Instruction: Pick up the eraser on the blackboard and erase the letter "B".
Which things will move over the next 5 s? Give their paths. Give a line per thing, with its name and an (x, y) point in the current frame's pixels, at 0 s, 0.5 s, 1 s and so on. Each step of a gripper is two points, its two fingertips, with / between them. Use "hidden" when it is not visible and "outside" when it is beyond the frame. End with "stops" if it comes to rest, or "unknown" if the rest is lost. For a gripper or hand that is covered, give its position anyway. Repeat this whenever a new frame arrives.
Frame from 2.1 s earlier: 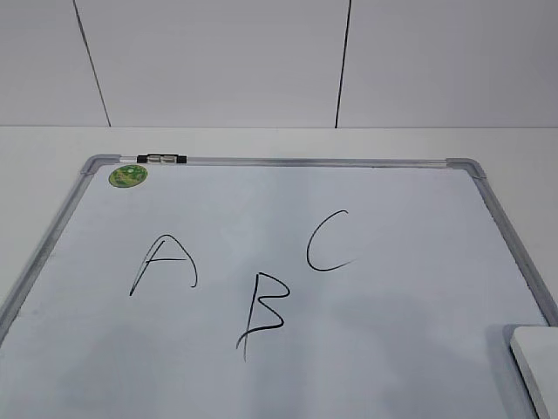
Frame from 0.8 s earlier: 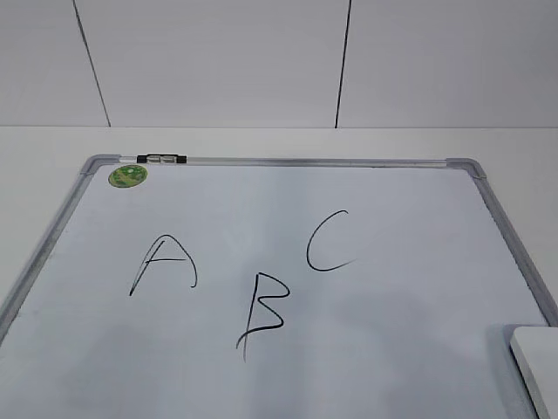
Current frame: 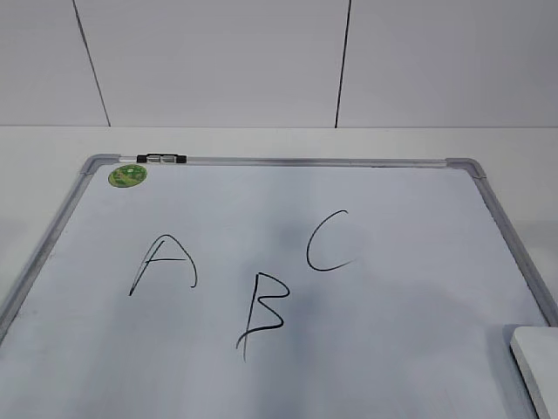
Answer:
robot's left gripper: outside outside/(8, 251) (4, 223)/(58, 226) (15, 224)/(67, 228) (27, 234)/(77, 239) (53, 273)/(99, 277) (63, 270)/(107, 274) (69, 282)/(112, 285) (72, 282)/(115, 285) stops

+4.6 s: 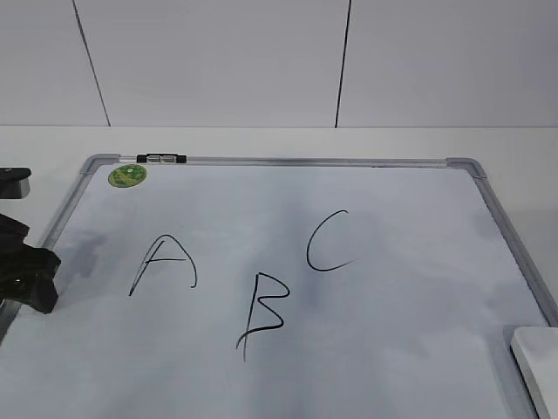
white whiteboard eraser: (555, 384) (555, 384) (555, 384) (555, 384) (555, 384) (555, 384) (555, 384) (555, 384) (555, 384) (555, 384) (527, 356)
robot's left gripper: (74, 282)/(116, 285) (74, 282)/(116, 285) (75, 284)/(116, 286) (83, 284)/(106, 285) (84, 284)/(104, 285) stops
robot's right gripper: outside outside outside outside outside outside outside (548, 394)/outside (536, 398)/outside (537, 398)/outside (524, 375)/outside

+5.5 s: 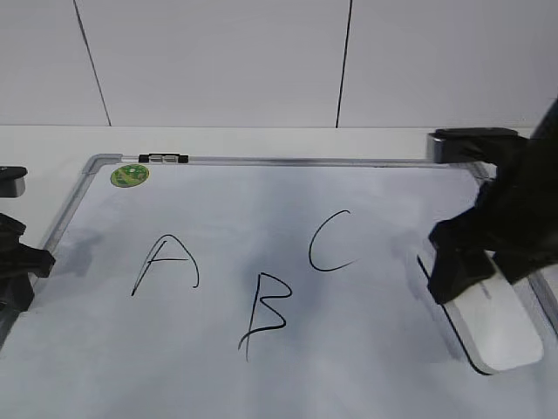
white whiteboard eraser: (480, 309) (367, 288) (333, 281) (304, 276) (285, 297) (270, 313) (274, 309) (298, 286) (306, 281) (304, 295) (288, 325)
robot's right gripper: (441, 298)/(485, 288) (328, 284)/(366, 268) (266, 266)/(303, 247) (270, 276)/(306, 257) (256, 295)/(290, 268) (224, 325)/(261, 296) (237, 316)/(273, 286) (267, 291)/(301, 266) (277, 283)/(311, 261) (271, 300)/(309, 279) (245, 336)/(285, 307)

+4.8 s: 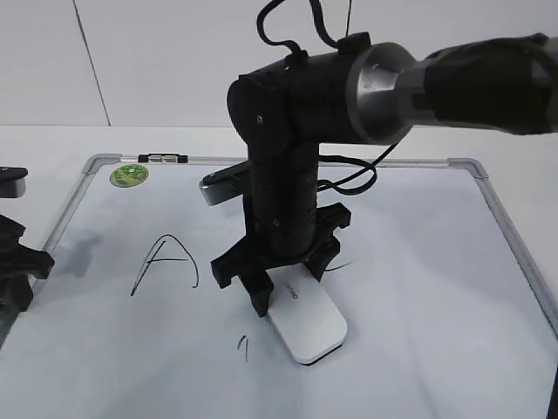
white whiteboard eraser: (300, 310) (276, 342) (251, 374) (280, 345) (309, 317) (329, 297) (310, 307) (283, 289) (351, 222) (427, 241) (504, 260)
robot's right gripper: (261, 313)/(301, 289) (222, 368)/(263, 331) (210, 387)/(251, 345) (249, 340)/(288, 309) (290, 303)/(326, 278) (299, 296)/(334, 271) (267, 318)/(306, 296) (241, 284)/(282, 260) (326, 210)/(368, 198) (431, 241)/(480, 234) (479, 250)/(530, 247)

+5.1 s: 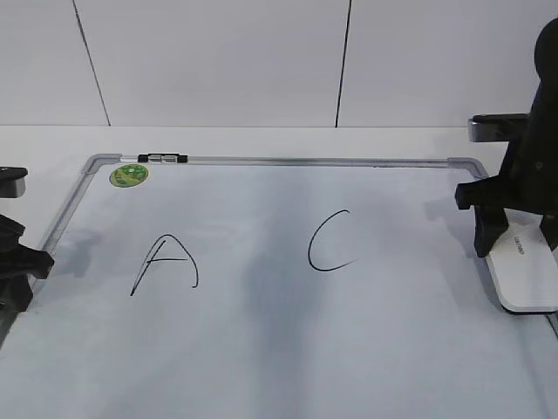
white whiteboard eraser: (522, 264) (520, 274) (514, 274) (515, 276) (518, 278) (510, 279) stops
robot's left gripper: (82, 286)/(96, 287) (82, 286)/(96, 287) (82, 286)/(96, 287) (82, 286)/(96, 287) (82, 286)/(96, 287) (81, 286)/(96, 288) (81, 286)/(97, 288) (76, 286)/(100, 288) (67, 286)/(108, 289) (46, 245)/(93, 252) outside/(48, 156)
robot's right gripper: (483, 252)/(534, 249) (482, 263)/(531, 260) (476, 264)/(524, 261) (476, 265)/(525, 261) (478, 269)/(529, 264) (473, 252)/(527, 247) (468, 192)/(525, 191) (484, 87)/(545, 91) (525, 20)/outside (546, 13)/outside outside

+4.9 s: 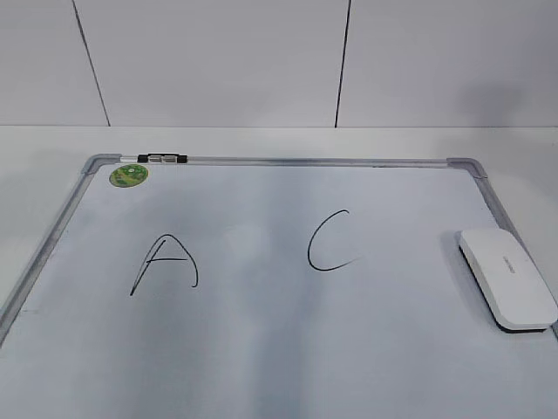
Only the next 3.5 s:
robot's left gripper: outside/(59, 178) outside outside outside outside outside outside outside

